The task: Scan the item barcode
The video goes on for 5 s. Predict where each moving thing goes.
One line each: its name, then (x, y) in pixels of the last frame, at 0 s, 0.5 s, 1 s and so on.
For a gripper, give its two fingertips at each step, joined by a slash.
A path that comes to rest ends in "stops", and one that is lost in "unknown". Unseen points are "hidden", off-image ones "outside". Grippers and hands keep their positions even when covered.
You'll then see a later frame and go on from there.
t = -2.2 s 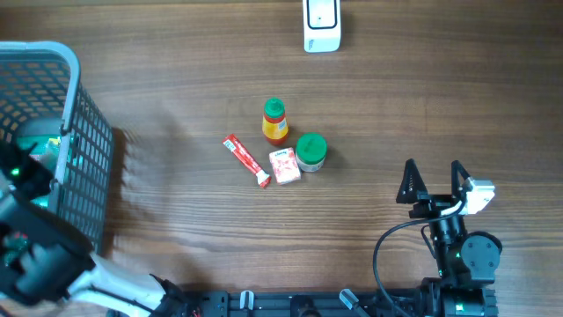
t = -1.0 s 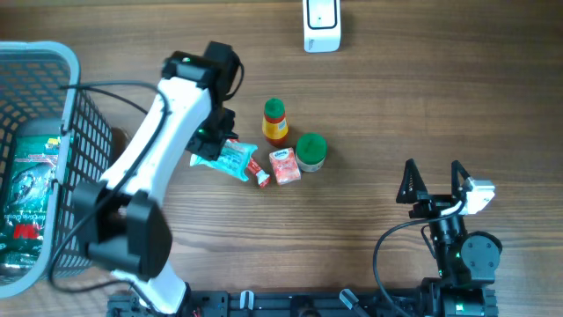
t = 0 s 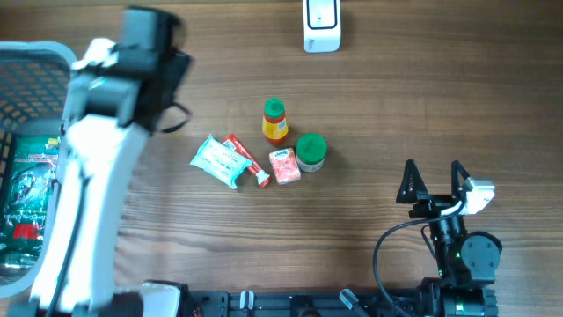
green 3M gloves package: (28, 201) (46, 200) (57, 199) (57, 199) (57, 199) (53, 196) (49, 167) (25, 120) (85, 56) (221, 52) (324, 78)
grey plastic basket: (31, 166) (43, 166) (53, 167) stops
robot's left gripper: (154, 112)/(180, 67) (39, 170)/(37, 113) (63, 199)/(54, 155) (47, 194)/(21, 153) (97, 219)/(77, 187) (79, 202)/(79, 202) (54, 183)/(54, 182) (17, 166)/(17, 166) (50, 69)/(50, 69) (214, 61)/(215, 61) (316, 78)/(316, 78)

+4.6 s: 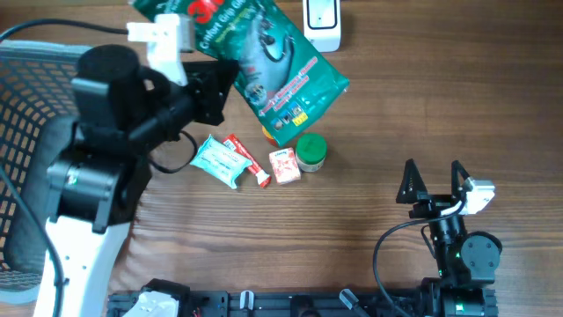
green 3M gloves package: (251, 55) (342, 84) (368, 127) (369, 140) stops
robot's left gripper: (234, 65)/(234, 65) (332, 90)/(332, 90) (354, 133)/(357, 134) (323, 108)/(336, 113) (187, 137)/(237, 138) (139, 188)/(197, 180) stops
robot's right gripper: (410, 161)/(452, 161) (410, 161)/(452, 161) (410, 161)/(452, 161) (410, 161)/(452, 161) (410, 161)/(452, 161) (411, 160)/(453, 161) (390, 170)/(399, 172) (380, 170)/(393, 180) (384, 136)/(407, 162) (324, 127)/(363, 138) (289, 145)/(329, 143)

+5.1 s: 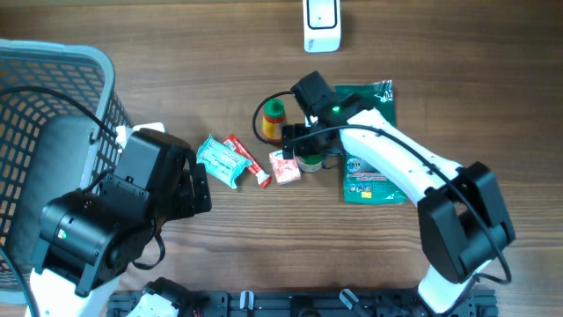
small jar with green lid: (311, 152) (311, 154) (310, 156) (303, 159) (324, 119) (330, 48) (326, 8) (380, 13) hidden hidden hidden
robot's right gripper: (287, 149)/(326, 146) (298, 154)/(326, 156) (302, 141)/(325, 164) (282, 149)/(300, 174) (333, 102)/(360, 114) (320, 41)/(348, 42) (303, 10)/(329, 6) outside outside outside (374, 89)/(414, 105)

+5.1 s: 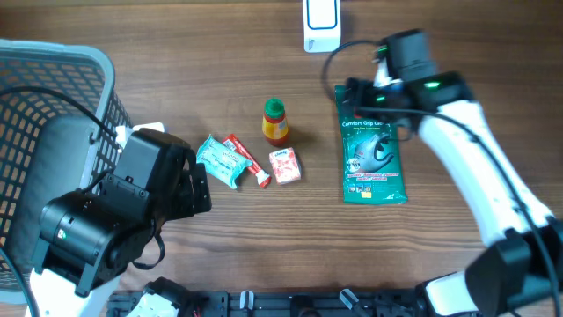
green 3M gloves package: (369, 143) (373, 143) (355, 144) (315, 133) (313, 119) (314, 129) (303, 152) (290, 168) (298, 149) (300, 131) (291, 133)
robot's left gripper: (139, 188)/(197, 179) (139, 188)/(197, 179) (139, 188)/(197, 179) (139, 188)/(197, 179) (139, 188)/(197, 179) (140, 184)/(198, 174) (144, 82)/(200, 68) (218, 103)/(265, 121) (228, 124)/(273, 142) (243, 103)/(278, 72) (231, 123)/(258, 84)
robot's right gripper: (343, 100)/(385, 108) (336, 137)/(370, 135) (345, 154)/(346, 154) (320, 125)/(321, 125) (317, 110)/(317, 111) (326, 119)/(326, 119) (310, 183)/(310, 182) (304, 181)/(304, 180) (304, 163)/(304, 162) (300, 153)/(300, 152) (296, 150)/(296, 150)

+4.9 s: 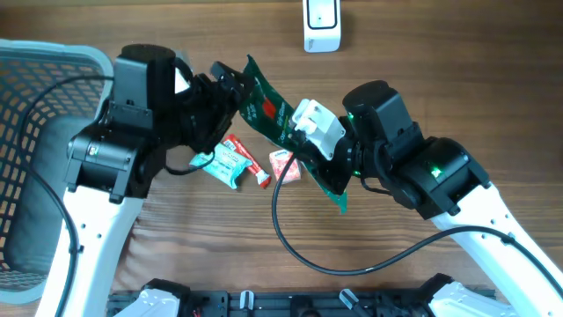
green 3M gloves package: (295, 134) (274, 129) (253, 123) (258, 116) (257, 107) (271, 101) (334, 108) (335, 119) (367, 85) (384, 52) (352, 31)
robot's left gripper: (231, 117)/(254, 82) (246, 111)/(252, 102) (221, 95)/(221, 95) (225, 85)/(225, 85) (228, 80)/(228, 80) (236, 104)/(224, 57) (194, 141)/(216, 96) (121, 211)/(171, 177) (117, 213)/(169, 182) stops
robot's right gripper: (297, 153)/(297, 152) (294, 147)/(295, 146) (280, 167)/(309, 127) (273, 156)/(303, 114) (259, 150)/(295, 110) (281, 120)/(282, 120) (347, 130)/(348, 130) (330, 165)/(330, 164) (329, 162)/(329, 162) (378, 59)/(378, 59) (338, 19)/(338, 19)

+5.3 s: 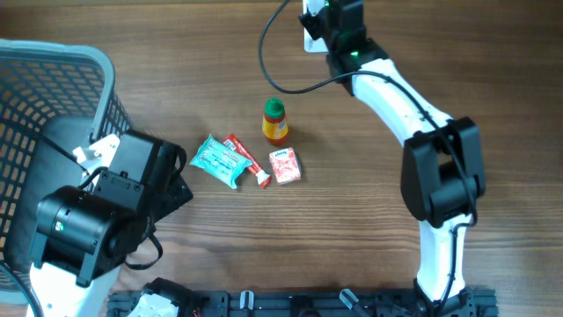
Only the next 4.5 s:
green 3M gloves package: hidden (378, 18) hidden hidden (556, 101) (556, 101) (556, 101) (556, 101) (556, 101) hidden
red sauce bottle with green cap: (275, 122) (275, 122) (275, 122) (275, 122) (275, 122) (275, 122) (293, 121) (322, 119) (346, 118) (346, 118)
robot's right gripper: outside outside outside (526, 22)/outside (287, 81)/(321, 74) (259, 119)/(285, 104) (287, 107)/(302, 102) (344, 92)/(361, 96) (326, 75)/(366, 91) (404, 52)/(430, 88)

